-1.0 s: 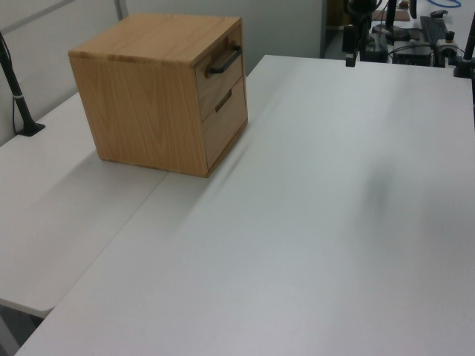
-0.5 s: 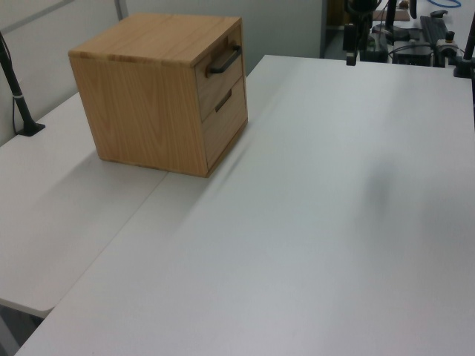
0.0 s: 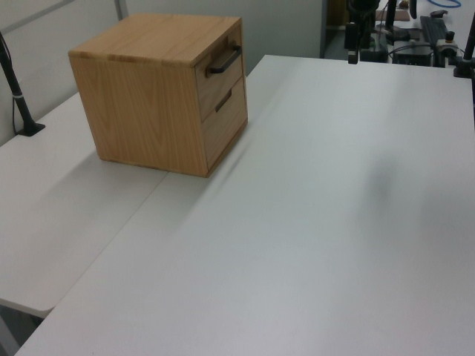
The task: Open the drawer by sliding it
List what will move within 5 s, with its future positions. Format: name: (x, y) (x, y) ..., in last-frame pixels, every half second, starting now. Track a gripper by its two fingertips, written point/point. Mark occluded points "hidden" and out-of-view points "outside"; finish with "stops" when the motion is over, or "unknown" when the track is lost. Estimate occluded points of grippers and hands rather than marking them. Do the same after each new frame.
wooden drawer with black handle: (175, 65) (175, 65) (175, 65) (175, 65) (175, 65) (175, 65) (176, 65) (180, 66) (213, 70) (254, 77) (267, 79)
gripper: (364, 49)/(353, 64) (364, 56)/(351, 71) (346, 61)/(324, 72) (302, 61)/(272, 55) (268, 57)/(244, 37) (246, 73)/(229, 55) (236, 59)/(232, 55) (241, 59)/(237, 55) (276, 62)/(271, 58) (325, 64)/(320, 61) (339, 70)/(330, 66)

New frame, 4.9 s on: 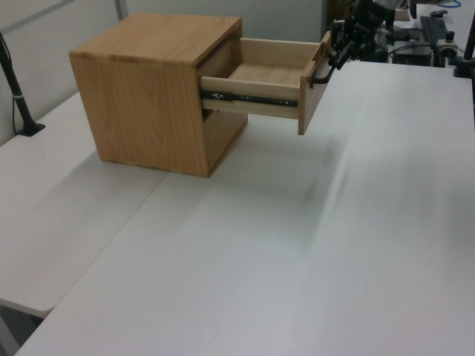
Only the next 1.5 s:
gripper: (336, 68)/(330, 65) (368, 68)/(344, 63) (398, 45)/(388, 60) (383, 44)/(372, 61)

